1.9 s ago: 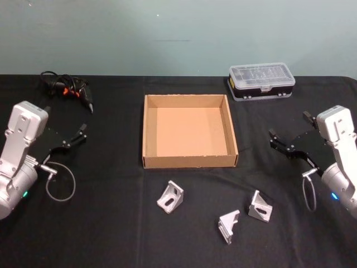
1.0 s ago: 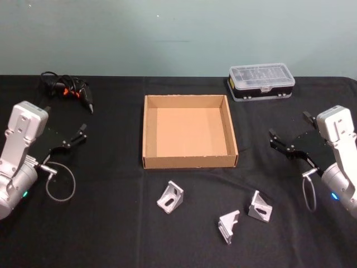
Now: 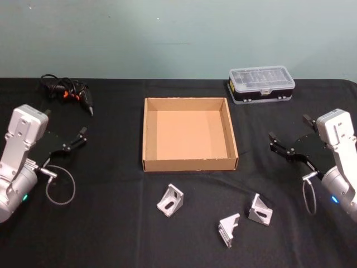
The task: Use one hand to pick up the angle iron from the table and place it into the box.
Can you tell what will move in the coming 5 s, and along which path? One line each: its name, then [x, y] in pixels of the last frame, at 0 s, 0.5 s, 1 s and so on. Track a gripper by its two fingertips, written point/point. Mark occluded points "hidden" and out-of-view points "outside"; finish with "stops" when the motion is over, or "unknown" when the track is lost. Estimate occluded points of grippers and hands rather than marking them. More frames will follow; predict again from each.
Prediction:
robot's right gripper: [273, 133]/[304, 116] [273, 133]/[304, 116] [273, 133]/[305, 116] [274, 139]/[305, 116] [273, 161]/[297, 130] [264, 204]/[279, 173] [260, 220]/[273, 189] [257, 223]/[271, 193] [254, 221]/[267, 192] [250, 215]/[263, 190] [253, 207]/[260, 194]

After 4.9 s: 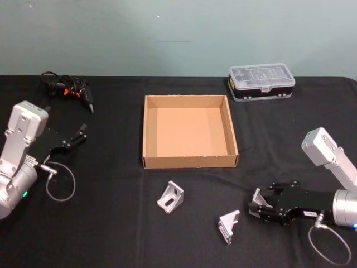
silver angle bracket: [261, 204] [260, 201] [249, 151] [218, 125] [211, 128] [211, 135] [211, 142] stops
robot's right gripper: [252, 208]/[261, 192] [253, 204]/[260, 191] [241, 153]/[250, 141] [211, 124]/[221, 115] [204, 129]/[214, 120] [204, 137]/[213, 128] [202, 137]/[220, 119] [212, 133]/[233, 110] [229, 156]/[244, 123] [249, 210]/[253, 173] [251, 228]/[251, 191]

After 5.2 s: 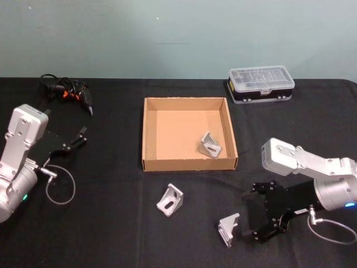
silver angle bracket: [228, 226] [228, 226] [228, 226] [228, 226] [228, 226] [229, 226] [225, 203] [204, 154] [180, 133] [171, 136] [175, 144]
robot's right gripper: [247, 232]/[246, 195] [242, 233]/[240, 196] [237, 234]/[233, 197] [236, 236]/[231, 200] [234, 228]/[231, 208] [237, 221]/[237, 217] [237, 209]/[237, 205] [216, 146]/[217, 143] [187, 130]/[189, 127] [180, 136]/[182, 133] [181, 142]/[184, 136]

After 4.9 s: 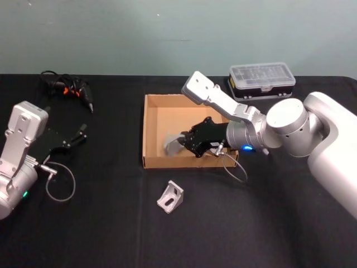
silver angle bracket: [171, 198] [171, 198] [171, 198] [171, 198] [171, 198] [171, 198] [171, 198] [171, 198] [170, 199] [170, 196] [175, 168]
robot's right gripper: [182, 141]/[183, 138] [181, 141]/[189, 126] [182, 137]/[199, 109] [179, 148]/[198, 117] [171, 179]/[190, 151] [168, 193]/[187, 167] [166, 200]/[186, 175] [166, 202]/[183, 179] [169, 198]/[177, 186] [173, 194]/[175, 191] [177, 159]/[180, 157]

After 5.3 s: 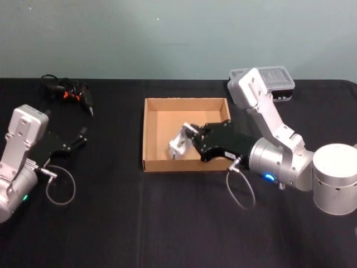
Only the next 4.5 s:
silver angle bracket: [184, 139] [199, 113] [195, 117] [191, 121] [188, 127] stops
robot's right gripper: [189, 130]/[192, 128] [205, 105]/[207, 103] [199, 104]/[202, 102] [194, 114]/[197, 112] [192, 120]/[196, 117] [188, 115]/[203, 102] [200, 107]/[226, 85] [227, 117]/[256, 96] [236, 121]/[265, 100] [235, 120]/[265, 100]

